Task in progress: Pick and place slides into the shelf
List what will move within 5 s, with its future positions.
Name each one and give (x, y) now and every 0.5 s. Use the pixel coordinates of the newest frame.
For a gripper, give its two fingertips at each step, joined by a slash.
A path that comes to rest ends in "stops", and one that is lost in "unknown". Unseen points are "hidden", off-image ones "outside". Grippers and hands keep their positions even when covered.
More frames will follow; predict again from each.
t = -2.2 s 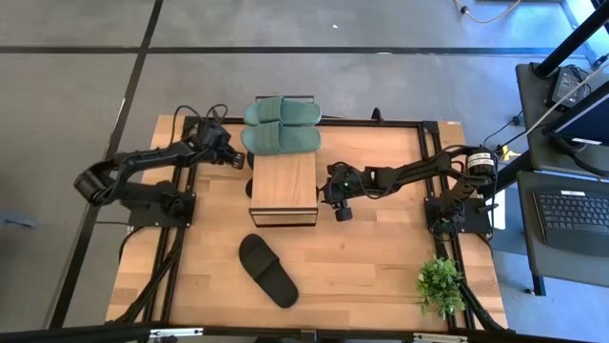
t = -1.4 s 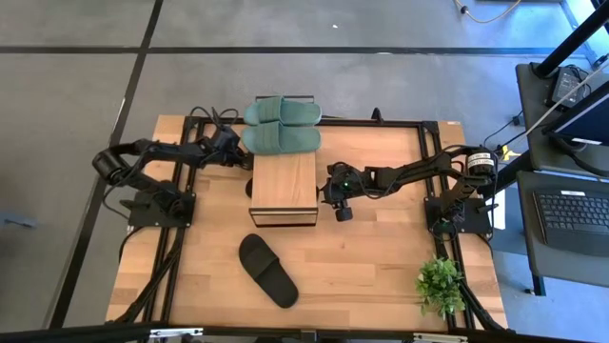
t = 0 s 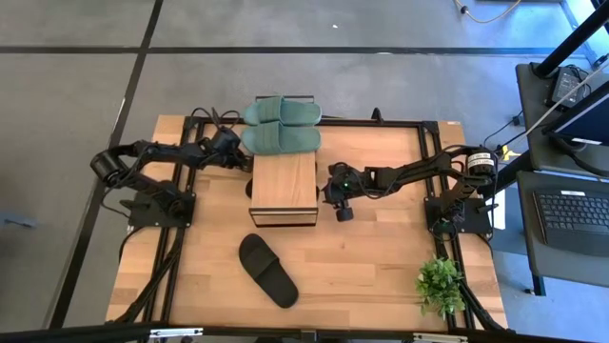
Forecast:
robot's left gripper: (247, 162)/(247, 162) (244, 160)/(244, 160) (232, 171)/(232, 171) (235, 182)/(235, 182) (233, 196)/(233, 196) (226, 235)/(226, 235) (234, 263)/(234, 263) (242, 263)/(242, 263) (249, 262)/(249, 262) (252, 268)/(252, 268) (242, 242)/(242, 242)
robot's right gripper: (323, 202)/(321, 192) (326, 204)/(325, 194) (323, 223)/(322, 213) (316, 232)/(315, 222) (315, 236)/(314, 224) (304, 254)/(301, 241) (296, 282)/(292, 269) (298, 296)/(294, 283) (299, 295)/(295, 282) (302, 293)/(299, 281) (305, 292)/(301, 280)

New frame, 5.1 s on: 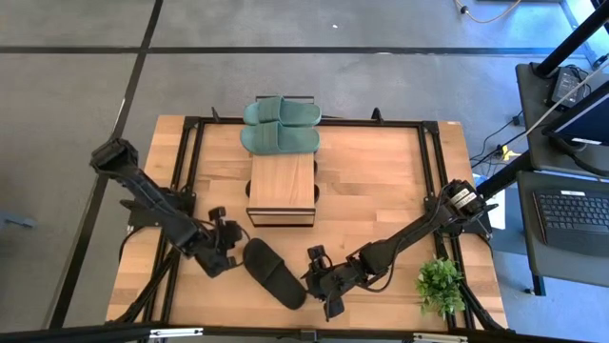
black slide sandal: (275, 273) (276, 274) (280, 279) (289, 288) (289, 288) (289, 288) (289, 287) (288, 286) (287, 285) stops
robot's left gripper: (241, 235)/(241, 235) (247, 232)/(247, 232) (249, 248)/(249, 248) (254, 257)/(254, 257) (251, 251)/(251, 251) (252, 251)/(252, 251) (252, 252)/(252, 252) (252, 251)/(252, 251) (258, 253)/(258, 253) stops
robot's right gripper: (305, 292)/(301, 280) (308, 290)/(305, 278) (308, 290)/(305, 278) (319, 290)/(315, 279) (329, 304)/(323, 295) (326, 310)/(318, 303) (323, 312)/(316, 304) (324, 312)/(317, 304) (320, 304)/(313, 297) (316, 299)/(310, 293) (310, 298)/(307, 295)

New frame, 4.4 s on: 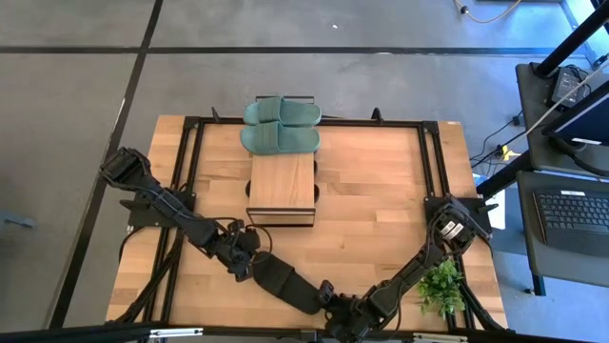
black slide sandal: (286, 283) (285, 282) (283, 280) (283, 277) (301, 271) (331, 261) (347, 236) (352, 216) (363, 199) (356, 208) (358, 220)
robot's left gripper: (257, 253)/(257, 253) (258, 251)/(258, 251) (255, 249)/(255, 249) (254, 248)/(254, 248) (251, 247)/(251, 247) (250, 244)/(250, 244) (251, 239)/(251, 239) (252, 228)/(252, 228) (250, 206)/(250, 206) (248, 191)/(248, 191) (250, 189)/(250, 189)
robot's right gripper: (317, 299)/(311, 293) (312, 299)/(308, 295) (308, 295)/(305, 292) (309, 294)/(307, 292) (321, 286)/(320, 283) (348, 290)/(347, 287) (365, 266)/(364, 262) (373, 247)/(371, 245) (389, 219)/(387, 217) (384, 230)/(382, 228) (388, 240)/(386, 238)

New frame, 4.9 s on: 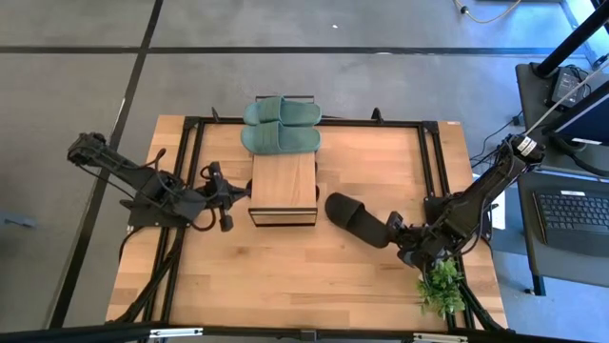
black slide sandal: (359, 220) (354, 221) (349, 222) (344, 223) stops
robot's left gripper: (250, 190)/(250, 190) (250, 189)/(250, 189) (250, 189)/(250, 189) (250, 189)/(250, 189) (250, 188)/(250, 188) (250, 188)/(250, 189) (230, 182)/(230, 182) (222, 184)/(222, 184) (233, 189)/(233, 189) (236, 182)/(236, 182) (240, 183)/(240, 183)
robot's right gripper: (388, 239)/(386, 237) (387, 240)/(385, 238) (383, 237)/(380, 236) (379, 234)/(377, 234) (377, 236)/(369, 233) (383, 236)/(374, 229) (373, 241)/(370, 228) stops

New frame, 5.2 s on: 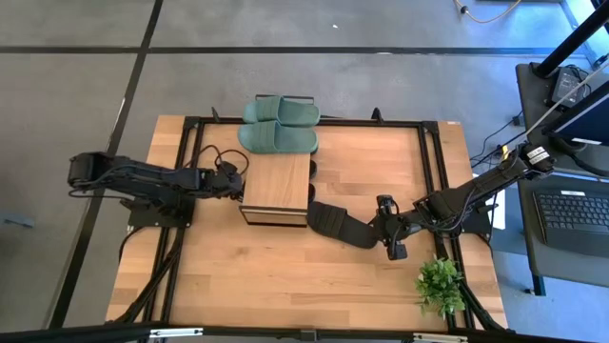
black slide sandal: (342, 225) (342, 225) (342, 225) (342, 225) (341, 224) (341, 221) (341, 219) (341, 217) (337, 217) (332, 216) (329, 215)
robot's right gripper: (371, 238)/(368, 225) (371, 238)/(368, 225) (372, 256)/(368, 243) (368, 262)/(366, 250) (367, 268)/(364, 257) (366, 256)/(365, 245) (364, 250)/(362, 238) (378, 243)/(379, 231) (381, 231)/(383, 220) (366, 225)/(367, 214) (369, 224)/(371, 213)

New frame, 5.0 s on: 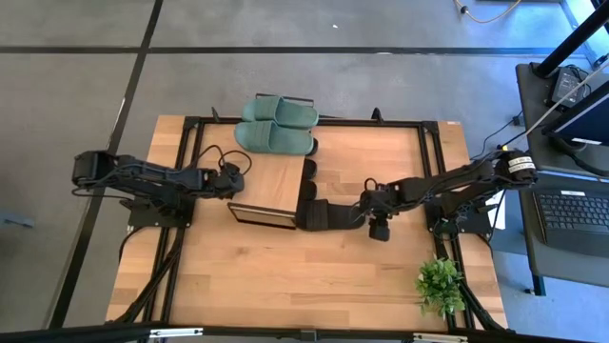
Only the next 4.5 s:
black slide sandal: (329, 215) (329, 215) (329, 215) (329, 215) (328, 212) (326, 209) (325, 208) (324, 208) (324, 208) (317, 207)
robot's right gripper: (369, 224)/(371, 213) (351, 231)/(349, 219) (333, 244)/(331, 232) (318, 251)/(317, 239) (306, 239)/(306, 227) (307, 239)/(306, 227) (322, 246)/(320, 233) (361, 217)/(363, 205) (362, 217)/(363, 206) (354, 216)/(355, 205)

